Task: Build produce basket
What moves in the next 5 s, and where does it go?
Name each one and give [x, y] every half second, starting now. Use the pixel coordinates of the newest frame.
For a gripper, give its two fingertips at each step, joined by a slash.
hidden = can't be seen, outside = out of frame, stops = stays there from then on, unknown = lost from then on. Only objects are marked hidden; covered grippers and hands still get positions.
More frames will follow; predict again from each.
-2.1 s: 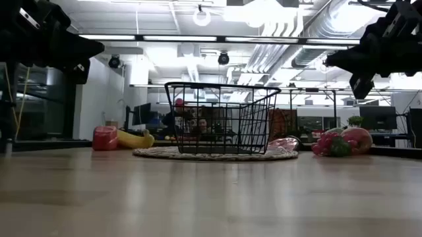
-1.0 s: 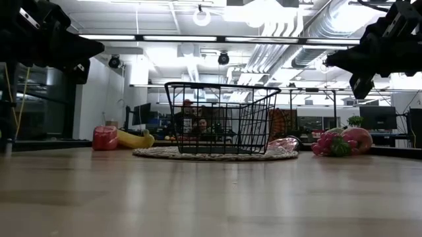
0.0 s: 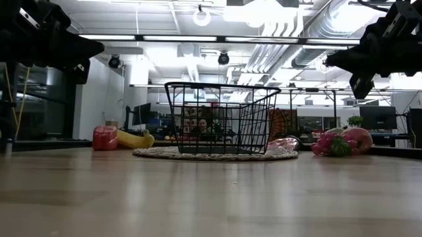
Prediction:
robot's right gripper: [328, 62]/[328, 62] [328, 62]/[328, 62] [328, 62]/[328, 62] [328, 62]/[328, 62] [328, 62]/[328, 62] [328, 62]/[328, 62] [328, 62]/[328, 62] [323, 56]/[323, 57] [314, 42]/[323, 54] [293, 76]/[312, 82] [286, 125]/[307, 130]

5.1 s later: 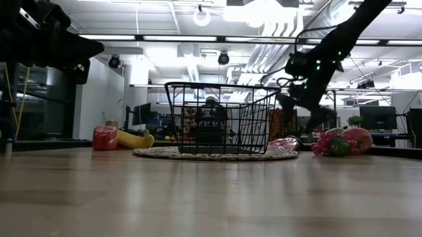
red toy steak: [282, 145] [282, 145] [282, 145] [278, 138] [262, 106] [247, 74] [233, 82] [228, 101] [224, 112] [219, 126] [213, 139]
robot's right gripper: [282, 129]/[303, 135] [275, 141]/[295, 147] [277, 144]/[291, 149] [280, 143]/[287, 145] [278, 90]/[284, 94] [248, 53]/[253, 60] [234, 76]/[241, 80] [229, 99]/[236, 102] [227, 98]/[239, 102] [223, 77]/[237, 82] [293, 76]/[303, 79]

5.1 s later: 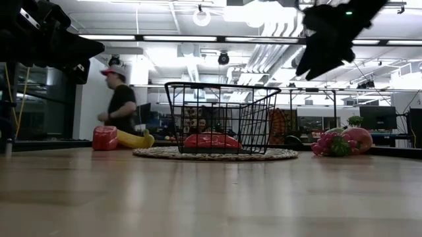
red bell pepper: [105, 138] [105, 138] [105, 138] [105, 138] [105, 138] [105, 138] [105, 138] [105, 138] [104, 138] [107, 132] [127, 93]
robot's left gripper: [104, 50]/[104, 50] [104, 46]/[104, 46] [108, 35]/[108, 35] [119, 37]/[119, 26] [107, 65]/[124, 61] [92, 105]/[114, 107] [93, 119]/[117, 119] [92, 131]/[117, 132] [90, 137]/[113, 140] [95, 135]/[110, 137] [127, 91]/[139, 90]
robot's right gripper: [297, 74]/[307, 79] [292, 22]/[288, 41] [291, 25]/[288, 41] [290, 25]/[288, 42] [289, 24]/[288, 43] [281, 48]/[285, 63] [280, 53]/[284, 67] stops

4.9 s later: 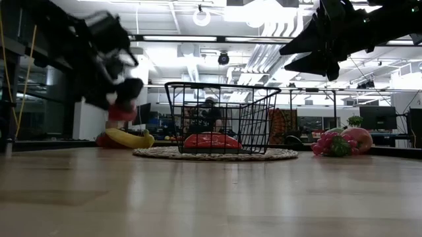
red bell pepper: [122, 108] [148, 34] [144, 28] [139, 22] [152, 25] [186, 50] [202, 108] [199, 125] [198, 133] stops
robot's left gripper: [118, 106]/[132, 106] [152, 39]/[151, 29] [142, 19]/[137, 4] [143, 27]/[139, 13] [154, 30]/[157, 20] [192, 60]/[197, 57] [198, 111]/[202, 113] [194, 128]/[197, 131] [193, 128]/[197, 133] [203, 108]/[209, 112] [202, 61]/[208, 54]
robot's right gripper: [280, 52]/[284, 67] [280, 53]/[284, 68] [279, 49]/[283, 64] [278, 44]/[282, 59] [278, 44]/[282, 59] [278, 46]/[282, 60] [280, 52]/[283, 66] stops

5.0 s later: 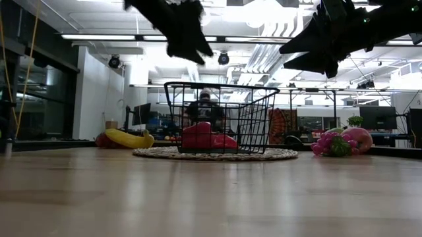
robot's left gripper: [202, 61]/[208, 54] [156, 26]/[154, 10] [144, 28]/[141, 13] stops
robot's right gripper: [279, 51]/[283, 65] [279, 51]/[283, 65] [280, 52]/[283, 65] [276, 49]/[283, 62] [311, 90]/[327, 91] [332, 104]/[351, 103] [333, 105]/[351, 104] [329, 108]/[356, 107] [330, 109]/[357, 109] [339, 130]/[367, 124] [342, 147]/[368, 136]

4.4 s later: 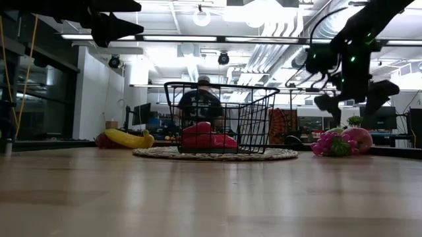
pinkish red apple: [356, 141] [355, 140] [355, 139] [354, 138] [335, 105] [287, 56] [265, 24] [246, 63] [226, 101] [226, 122] [222, 121]
robot's left gripper: [144, 30]/[142, 12] [144, 30]/[142, 12] [144, 30]/[142, 13] [144, 30]/[142, 13] [144, 30]/[142, 13] [144, 30]/[142, 13] [144, 31]/[142, 13] [145, 35]/[144, 19] [147, 40]/[147, 26] stops
robot's right gripper: [339, 126]/[367, 120] [342, 144]/[368, 134] [343, 152]/[368, 141] [343, 148]/[363, 137] [329, 114]/[349, 107] [264, 47]/[273, 58] [258, 10]/[261, 27] [228, 39]/[233, 46] [224, 109]/[223, 106] [228, 131]/[226, 124] [223, 130]/[223, 122]

